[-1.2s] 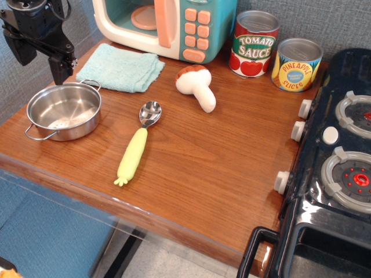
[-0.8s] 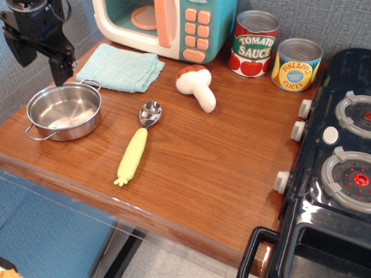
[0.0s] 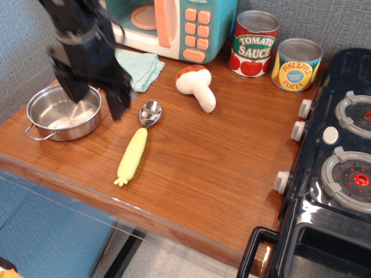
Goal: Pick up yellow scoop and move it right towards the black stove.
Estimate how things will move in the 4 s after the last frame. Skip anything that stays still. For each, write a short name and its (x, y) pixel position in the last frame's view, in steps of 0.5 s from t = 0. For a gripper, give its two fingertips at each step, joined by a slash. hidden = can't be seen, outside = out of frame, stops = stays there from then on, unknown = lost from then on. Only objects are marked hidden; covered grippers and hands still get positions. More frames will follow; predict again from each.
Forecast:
yellow-handled metal scoop: (137, 143) (137, 143) (138, 143) (150, 144) (209, 137) (265, 130) stops
black robot gripper: (77, 101)/(117, 119) (97, 158)/(135, 175) (110, 170)/(138, 182) (124, 170)/(146, 180) (183, 162)/(204, 172) (239, 153)/(260, 163) (234, 153)/(258, 163) (226, 144)/(257, 158) (221, 120)/(264, 139)

